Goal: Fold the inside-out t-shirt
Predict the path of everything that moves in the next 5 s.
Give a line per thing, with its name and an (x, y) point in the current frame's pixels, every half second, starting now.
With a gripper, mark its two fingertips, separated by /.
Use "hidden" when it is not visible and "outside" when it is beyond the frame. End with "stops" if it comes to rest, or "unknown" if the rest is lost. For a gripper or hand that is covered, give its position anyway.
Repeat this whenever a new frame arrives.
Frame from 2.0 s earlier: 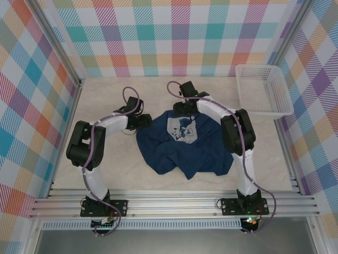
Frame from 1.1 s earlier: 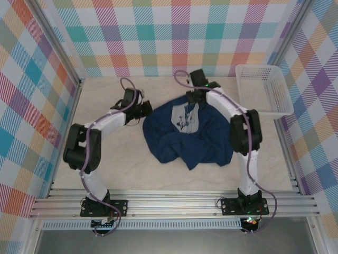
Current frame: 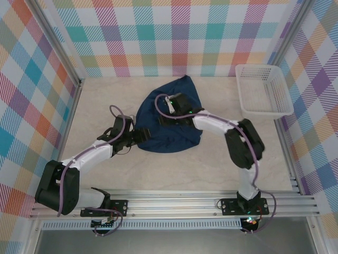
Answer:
navy blue t-shirt: (171, 120) (171, 120) (174, 122) (177, 124) (181, 126) (183, 126) (183, 126) (184, 125) (183, 126) (185, 132) (185, 133)
robot's left gripper: (139, 137)/(147, 134) (147, 144)/(157, 142) (169, 135)/(169, 135) (175, 133)/(175, 133) (163, 139)/(173, 140) (163, 149)/(174, 156) (175, 146)/(175, 146) (168, 140)/(168, 140) (163, 141)/(164, 141) (164, 143)/(174, 150) (167, 142)/(177, 154)
robot's right gripper: (163, 119)/(174, 115) (173, 120)/(173, 120) (216, 107)/(216, 107) (197, 130)/(207, 127) (189, 142)/(200, 139) (183, 148)/(187, 147) (186, 150)/(194, 148) (177, 152)/(183, 150) (183, 144)/(184, 144) (183, 148)/(183, 148) (184, 149)/(184, 149)

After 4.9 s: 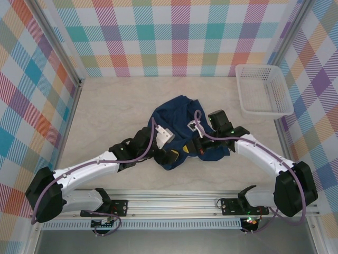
navy blue t-shirt: (185, 133) (186, 133) (185, 133) (184, 133) (184, 133) (185, 132) (184, 134) (185, 140) stops
robot's left gripper: (166, 142)/(176, 153) (172, 143)/(175, 146) (172, 139)/(174, 140) (172, 142)/(182, 154) (176, 141)/(176, 141) (177, 138)/(178, 138) (173, 136)/(173, 136) (164, 133)/(166, 133) (157, 134)/(166, 138) (170, 144)/(175, 147) (172, 143)/(179, 146)
robot's right gripper: (184, 149)/(184, 149) (188, 146)/(188, 146) (191, 144)/(191, 143) (189, 144)/(190, 144) (193, 143)/(194, 143) (183, 148)/(191, 143) (182, 144)/(183, 143) (180, 149)/(180, 149) stops

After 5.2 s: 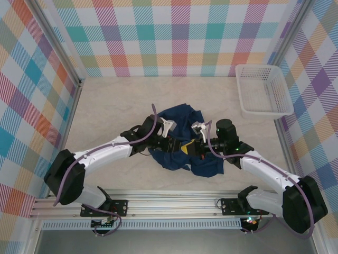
robot's left gripper: (175, 145)/(179, 146) (173, 138)/(173, 138) (173, 136)/(174, 136) (173, 134)/(173, 134) (171, 134)/(171, 134) (170, 135)/(170, 135) (170, 137)/(170, 137) (158, 134)/(165, 138) (170, 134)/(175, 142) (171, 140)/(171, 140) (170, 139)/(170, 140)
robot's right gripper: (182, 148)/(182, 148) (187, 146)/(187, 146) (189, 142)/(195, 138) (179, 147)/(182, 143) (177, 144)/(177, 144) (177, 141)/(177, 140) (175, 140)/(175, 140) (174, 131)/(174, 131) (173, 132)/(173, 132) (187, 136)/(193, 132) (182, 140)/(187, 137)

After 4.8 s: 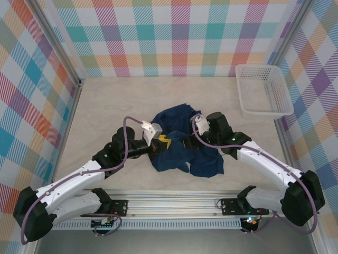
robot's left gripper: (171, 140)/(171, 140) (159, 136)/(163, 139) (151, 134)/(160, 141) (172, 130)/(178, 137) (179, 135)/(180, 135) (177, 130)/(177, 130) (179, 130)/(179, 130) (179, 130)/(179, 130) (173, 127)/(178, 128) (163, 145)/(172, 150) (171, 143)/(179, 156)
robot's right gripper: (184, 141)/(192, 135) (187, 130)/(187, 130) (183, 132)/(183, 132) (185, 136)/(185, 136) (188, 137)/(188, 137) (193, 132)/(198, 130) (183, 146)/(187, 140) (180, 144)/(183, 139) (189, 139)/(189, 139) (195, 136)/(195, 136) (196, 130)/(196, 130)

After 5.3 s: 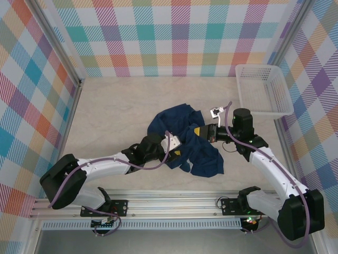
navy blue t-shirt: (185, 141) (185, 141) (185, 141) (183, 140) (182, 140) (174, 135) (170, 132) (171, 134) stops
robot's left gripper: (172, 140)/(178, 151) (175, 143)/(177, 146) (170, 137)/(170, 137) (144, 116)/(144, 116) (138, 115)/(138, 115) (129, 112)/(129, 112) (100, 98)/(100, 98) (106, 118)/(106, 118) (100, 117)/(100, 117) (102, 119)/(102, 118) (105, 118)/(105, 118)
robot's right gripper: (195, 130)/(195, 130) (195, 130)/(195, 130) (196, 125)/(198, 126) (202, 134)/(213, 135) (201, 151)/(213, 150) (207, 140)/(207, 140) (224, 122)/(225, 122) (214, 134)/(214, 135) (202, 161)/(207, 162) (207, 137)/(216, 140) (214, 143)/(215, 143)

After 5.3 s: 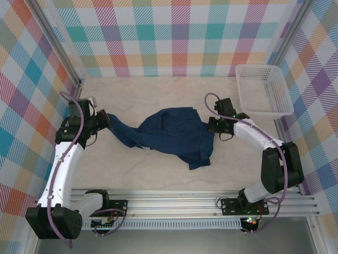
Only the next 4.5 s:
navy blue t-shirt: (168, 135) (160, 127) (169, 131) (170, 131) (163, 132) (165, 141) (166, 144) stops
robot's left gripper: (105, 118)/(105, 118) (91, 108)/(91, 108) (112, 129)/(112, 129) (112, 127)/(112, 127) (93, 104)/(93, 104) (102, 111)/(102, 110) (106, 113)/(106, 113) (107, 114)/(107, 114) stops
robot's right gripper: (212, 127)/(212, 127) (225, 108)/(225, 108) (209, 139)/(216, 142) (210, 148)/(211, 149) (223, 127)/(223, 127) (213, 118)/(218, 119) (200, 146)/(209, 147) (203, 153)/(206, 153) (206, 152)/(209, 152) (205, 157)/(207, 157)

